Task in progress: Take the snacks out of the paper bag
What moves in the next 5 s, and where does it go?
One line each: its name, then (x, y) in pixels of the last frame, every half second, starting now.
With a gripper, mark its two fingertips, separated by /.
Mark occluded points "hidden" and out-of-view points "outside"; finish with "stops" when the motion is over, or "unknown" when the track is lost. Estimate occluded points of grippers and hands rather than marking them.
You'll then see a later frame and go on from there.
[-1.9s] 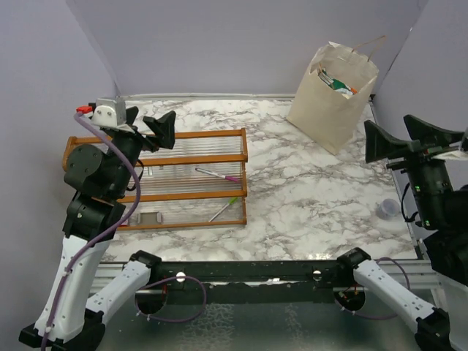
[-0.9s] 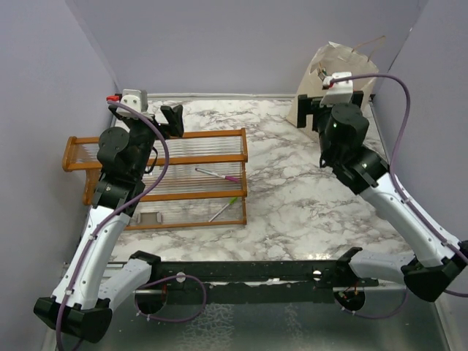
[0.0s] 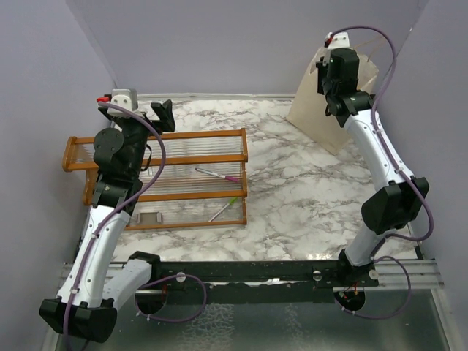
paper bag: (333, 99) (325, 107) (272, 127) (269, 129) (270, 129) (270, 129) (270, 129) (262, 124) (247, 116) (225, 108) (226, 118)
green snack bag: hidden hidden (254, 112) (254, 112) (255, 112) (255, 112) (255, 112) (249, 108) (236, 100) (216, 93) (227, 104)
orange snack bag: hidden hidden hidden hidden (278, 127) (278, 127) (278, 127) (270, 125) (255, 121) (232, 117) (234, 128)
purple snack bag: hidden hidden hidden hidden (276, 118) (276, 118) (276, 118) (269, 116) (257, 112) (235, 108) (239, 118)
robot's left gripper: (137, 99)/(170, 100) (135, 99)/(166, 98) (135, 99)/(166, 97) (153, 100)/(181, 101) (210, 90)/(225, 91) (229, 84)/(240, 80) (200, 84)/(222, 77) (231, 83)/(232, 83) (239, 57)/(239, 57) (202, 45)/(202, 45) (224, 60)/(224, 60)
robot's right gripper: (324, 78)/(327, 78) (275, 84)/(276, 84) (216, 91)/(217, 91) (224, 100)/(248, 87) (287, 124)/(318, 108) (290, 139)/(320, 122) (291, 138)/(321, 121) (293, 139)/(323, 122) (283, 137)/(312, 122) (273, 136)/(301, 123) (254, 126)/(280, 120)

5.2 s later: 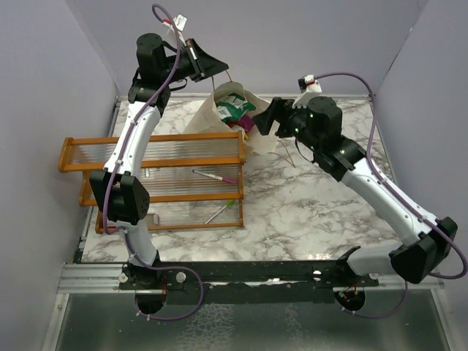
paper bag: (230, 123) (233, 129) (233, 129) (234, 129) (236, 129) stops
green snack bag: (234, 109) (239, 113) (242, 113) (243, 113) (247, 113) (262, 111) (299, 118) (326, 115) (329, 130) (329, 123) (329, 97)
purple snack bag: (244, 123) (247, 126) (248, 127) (248, 127) (246, 122) (236, 114) (238, 115) stops
robot's left gripper: (226, 64)/(226, 64) (240, 69)/(240, 69) (245, 72)/(245, 72) (245, 73)/(245, 73) (238, 73)/(238, 73) (228, 70)/(228, 70) (227, 70)/(227, 70) (230, 74)/(231, 74) (235, 79)/(235, 79) stops
robot's right gripper: (254, 117)/(276, 117) (242, 109)/(254, 120) (238, 122)/(246, 137) (236, 117)/(237, 121) (242, 103)/(242, 104) (265, 82)/(265, 82) (343, 83)/(344, 83) (334, 92)/(335, 92) (339, 126)/(339, 127) (338, 104)/(339, 105) (337, 81)/(338, 82)

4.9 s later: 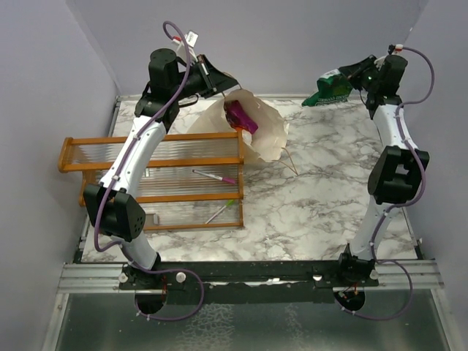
paper bag: (239, 128) (240, 129) (242, 133) (241, 136) (244, 141) (245, 146) (246, 146) (242, 144) (237, 141) (232, 138) (230, 136)
green snack bag: (330, 88) (327, 129) (331, 135) stops
orange snack bag: (244, 136) (244, 136) (246, 138) (246, 139) hidden hidden hidden hidden hidden hidden (261, 149)
purple snack bag: (241, 117) (242, 118) (244, 120) (245, 123) (254, 132) (259, 138) (259, 139) (258, 138) (255, 135) (247, 130) (240, 126)
robot's left gripper: (237, 81)/(237, 81) (238, 86)/(238, 86) (247, 90)/(247, 90) (253, 100)/(253, 100) (278, 111)/(278, 111) (292, 109)/(292, 109) (283, 120)/(284, 120) (276, 115)/(276, 115) (254, 100)/(254, 100) (252, 91)/(252, 91) (241, 86)/(241, 86)
robot's right gripper: (340, 70)/(341, 71) (332, 151)/(333, 153) (340, 146)/(349, 158) (273, 143)/(284, 143) (259, 162)/(266, 160) (254, 176)/(260, 173) (269, 162)/(282, 158) (269, 156)/(280, 158) (243, 149)/(255, 154) (244, 140)/(245, 140) (258, 122)/(259, 122)

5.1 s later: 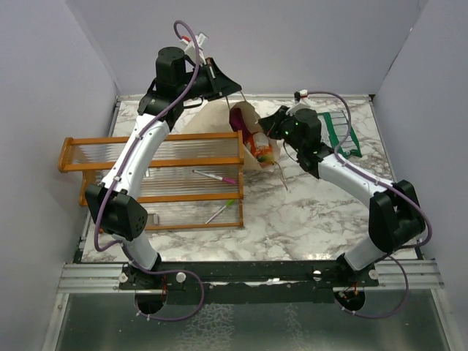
paper bag: (230, 135) (227, 135) (227, 135) (228, 135) (226, 130) (225, 123) (224, 121) (224, 120) (226, 122) (231, 129) (233, 132)
orange snack bag: (261, 149) (258, 148) (258, 150) (260, 148) (274, 128) (304, 121) (335, 135) (343, 141) (340, 147) stops
purple snack bag: (239, 125) (236, 125) (237, 126) (237, 126) (234, 122) (233, 119) (232, 118) (232, 117) (233, 118) (236, 123) (238, 126)
robot's left gripper: (240, 86)/(240, 86) (238, 84)/(238, 84) (240, 87)/(240, 87) (240, 88)/(240, 88) (231, 85)/(232, 85) (220, 91)/(220, 91) (204, 90)/(204, 90) (199, 86)/(199, 86) (203, 86)/(203, 86) (236, 103)/(236, 103) (238, 108)/(238, 108)
robot's right gripper: (259, 120)/(260, 121) (263, 144)/(276, 144) (263, 156)/(274, 159) (261, 160)/(263, 161) (267, 137)/(268, 137) (326, 128)/(329, 128) (335, 151)/(337, 153) (337, 133)/(339, 135) (342, 142)/(352, 155) (315, 154)/(327, 160) (270, 144)/(283, 143)

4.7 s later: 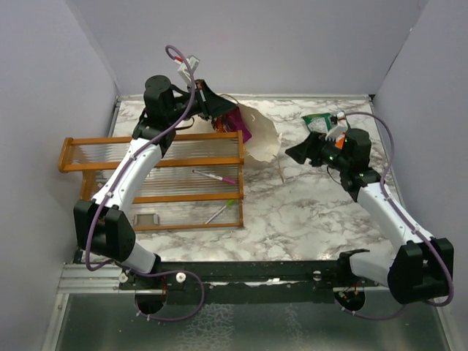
paper bag: (234, 132) (233, 133) (233, 136) (239, 141) (243, 145) (242, 146) (241, 142) (241, 141) (251, 136) (259, 134) (259, 136)
purple snack bag: (238, 125) (239, 127) (240, 129) hidden hidden (253, 140) hidden hidden (279, 130) (275, 132) (271, 134)
robot's left gripper: (236, 104)/(236, 104) (238, 107)/(238, 107) (241, 105)/(241, 105) (289, 110)/(289, 110) (284, 123)/(284, 123) (278, 127)/(278, 127) (277, 128)/(277, 128) (275, 133)/(276, 133) (266, 113)/(266, 113) (266, 125)/(266, 125) (254, 121)/(254, 121)
robot's right gripper: (288, 150)/(301, 151) (256, 145)/(268, 145) (244, 147)/(255, 148) (264, 150)/(274, 152) (254, 160)/(262, 160) (255, 149)/(265, 151) (243, 133)/(255, 139) (240, 125)/(245, 128) (269, 129)/(270, 129) (273, 131)/(273, 131) (260, 131)/(261, 131)

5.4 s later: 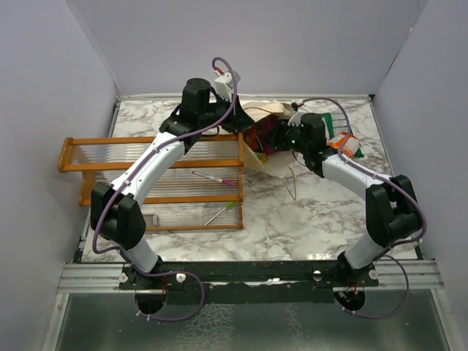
purple snack bag: (271, 135) (271, 136) (269, 135) (270, 137) (272, 140) (274, 140) (283, 142) (315, 144) (346, 161) (340, 183) (346, 183)
robot's right gripper: (260, 138)/(269, 138) (262, 138)/(282, 137) (261, 132)/(269, 133) (265, 138)/(267, 138) (269, 142)/(270, 142) (273, 138)/(274, 138) (288, 142)/(289, 142) (328, 141)/(329, 141) (348, 158)/(350, 158) (356, 169)/(356, 169) (357, 173)/(358, 174)

